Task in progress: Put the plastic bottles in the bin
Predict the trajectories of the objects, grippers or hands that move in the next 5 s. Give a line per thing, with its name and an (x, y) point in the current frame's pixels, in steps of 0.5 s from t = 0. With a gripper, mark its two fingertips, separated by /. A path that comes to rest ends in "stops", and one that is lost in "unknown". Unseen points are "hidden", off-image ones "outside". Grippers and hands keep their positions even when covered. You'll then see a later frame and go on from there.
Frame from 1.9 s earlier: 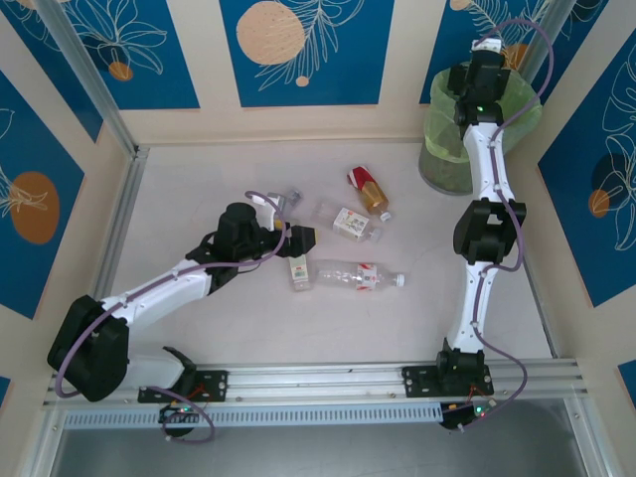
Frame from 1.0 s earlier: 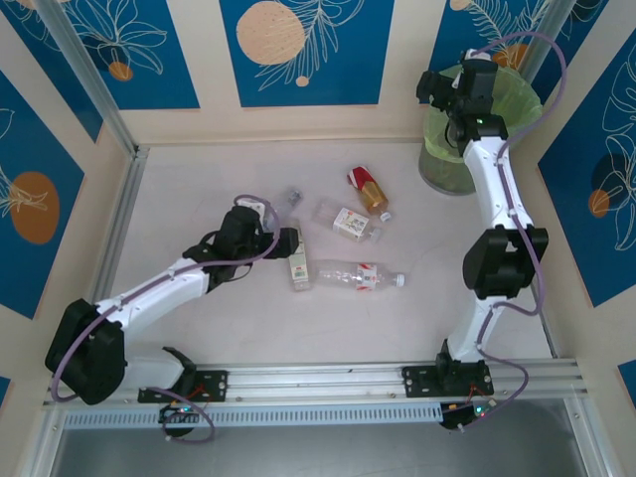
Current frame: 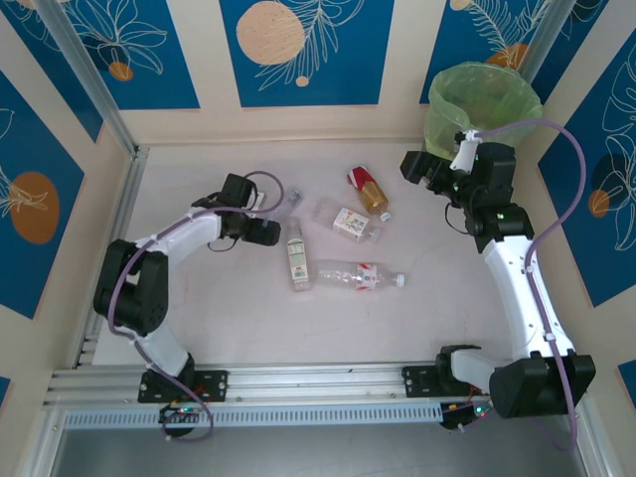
small clear bottle with blue label: (279, 212) (279, 212) (279, 213) (277, 214) (278, 213) (288, 210) (318, 209) (337, 207) (341, 206) stops
robot's left gripper: (242, 230)/(273, 236) (252, 226)/(278, 235) (258, 224)/(280, 231) (261, 226)/(277, 231) (260, 230)/(275, 235) (266, 224)/(281, 228) (305, 229)/(318, 235) (326, 231)/(335, 237) (330, 232)/(339, 237) (330, 232)/(339, 238) (328, 232)/(342, 241)
robot's right gripper: (408, 157)/(438, 167) (408, 161)/(437, 172) (409, 161)/(439, 172) (409, 165)/(439, 176) (400, 177)/(429, 188) (369, 200)/(395, 212) (349, 197)/(367, 211) (336, 195)/(353, 204) (335, 192)/(348, 195) stops

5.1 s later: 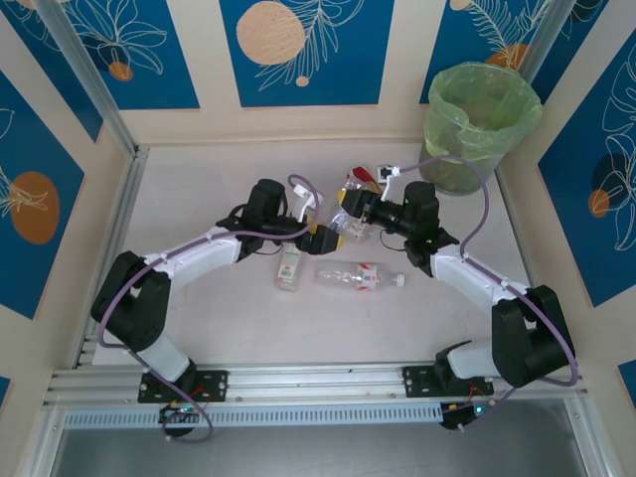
small clear bottle with blue label: (345, 206) (349, 207) (359, 210) (385, 186) (419, 142) (447, 109) (463, 92) (473, 81) (455, 88) (456, 89) hidden
robot's left gripper: (327, 231)/(343, 241) (321, 226)/(340, 236) (297, 216)/(322, 228) (261, 216)/(294, 220) (253, 218)/(287, 220) (247, 222)/(281, 224) (244, 225)/(279, 228) stops
robot's right gripper: (340, 194)/(348, 195) (342, 195)/(351, 196) (356, 194)/(366, 196) (396, 165)/(407, 170) (428, 120)/(442, 124) (454, 75)/(472, 77) (466, 59)/(485, 60) (480, 57)/(499, 58) (452, 74)/(473, 71) (454, 75)/(476, 74) (468, 79)/(489, 80)

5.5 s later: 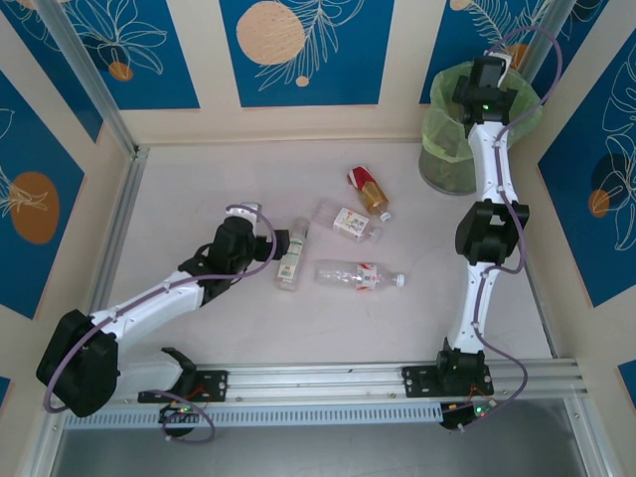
square bottle with green and white label: (292, 255) (292, 255) (292, 255) (292, 255) (294, 255) (300, 253) (307, 242) (328, 232) (339, 231) (345, 231) (344, 232)
robot's left gripper: (249, 231)/(283, 233) (253, 235)/(286, 237) (262, 250)/(296, 252) (272, 265)/(303, 271) (277, 274)/(301, 280) (282, 275)/(301, 281) (288, 266)/(308, 271) (312, 261)/(330, 269) (326, 262)/(343, 271) stops
robot's right gripper: (471, 86)/(503, 94) (461, 86)/(498, 96) (448, 79)/(487, 92) (425, 127)/(462, 135) (410, 153)/(444, 159) (398, 173)/(428, 181) (379, 190)/(403, 202) (351, 198)/(371, 213) (343, 207)/(356, 218) (343, 208)/(351, 213) (344, 208)/(352, 213)

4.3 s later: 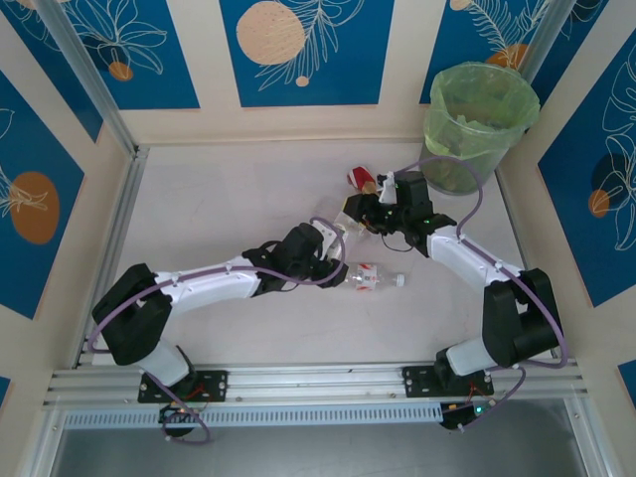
square bottle with green and white label: (345, 231) (345, 232) (346, 233) (353, 234) (368, 224) (394, 199) (428, 148) (448, 101) (465, 75) (467, 81) (473, 96)
robot's left gripper: (327, 261)/(344, 270) (327, 261)/(344, 270) (323, 256)/(351, 273) (304, 250)/(333, 265) (269, 240)/(304, 244) (255, 244)/(291, 243) (258, 247)/(293, 248) (256, 245)/(290, 244) (252, 250)/(287, 248) stops
robot's right gripper: (343, 208)/(351, 214) (343, 208)/(351, 214) (348, 208)/(356, 213) (358, 203)/(366, 209) (375, 191)/(385, 196) (400, 165)/(412, 169) (438, 116)/(452, 118) (455, 68)/(469, 68) (481, 28)/(497, 30) (463, 46)/(479, 45) (459, 69)/(474, 68)

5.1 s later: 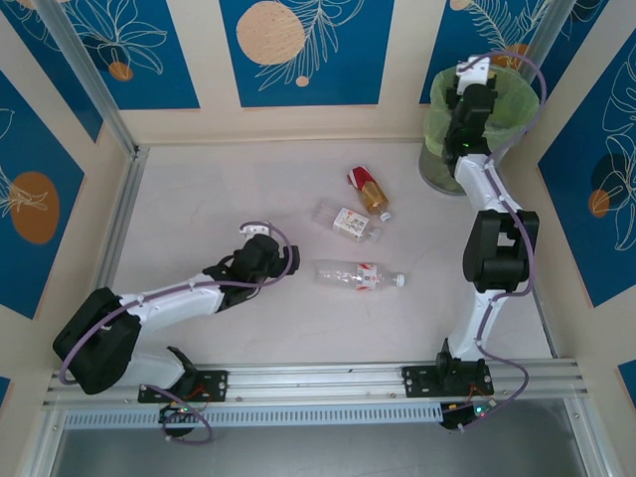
square bottle with green and white label: (476, 99) (477, 108) (477, 116) (479, 118) (477, 118) stops
robot's left gripper: (256, 253)/(290, 250) (259, 255)/(292, 252) (259, 256)/(292, 253) (263, 257)/(296, 256) (265, 258)/(298, 257) (268, 255)/(301, 252) (252, 255)/(285, 248) (253, 256)/(284, 250) (247, 253)/(277, 247) stops
robot's right gripper: (471, 72)/(486, 73) (494, 79)/(508, 81) (476, 84)/(516, 89) (464, 88)/(503, 95) (452, 87)/(488, 96) (404, 143)/(434, 143) (339, 256)/(353, 228) (341, 294)/(348, 264) (344, 296)/(349, 268) (349, 292)/(352, 267) (348, 286)/(351, 268)

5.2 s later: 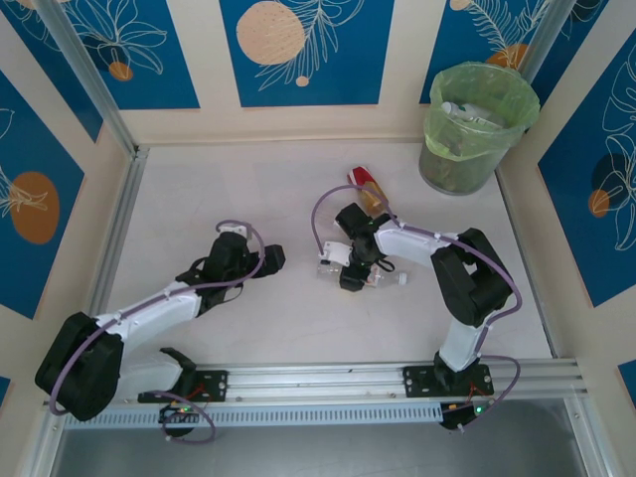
clear bottle with red and white label: (361, 273) (360, 270) (360, 255) (377, 219) (400, 190) (426, 151) (453, 105) (467, 76) (460, 74) (463, 80) (478, 81)
robot's left gripper: (248, 258)/(278, 252) (249, 258)/(279, 252) (250, 257)/(280, 251) (251, 257)/(281, 250) (270, 252)/(297, 244) (306, 238)/(331, 235) (310, 229)/(335, 234) (309, 229)/(334, 234) (308, 233)/(332, 237) stops
robot's right gripper: (348, 284)/(351, 267) (346, 279)/(350, 264) (343, 259)/(349, 246) (359, 220)/(369, 210) (385, 182)/(399, 176) (413, 141)/(430, 138) (442, 92)/(460, 90) (465, 55)/(486, 56) (446, 62)/(465, 57) (446, 69)/(464, 64) (468, 71)/(494, 65)

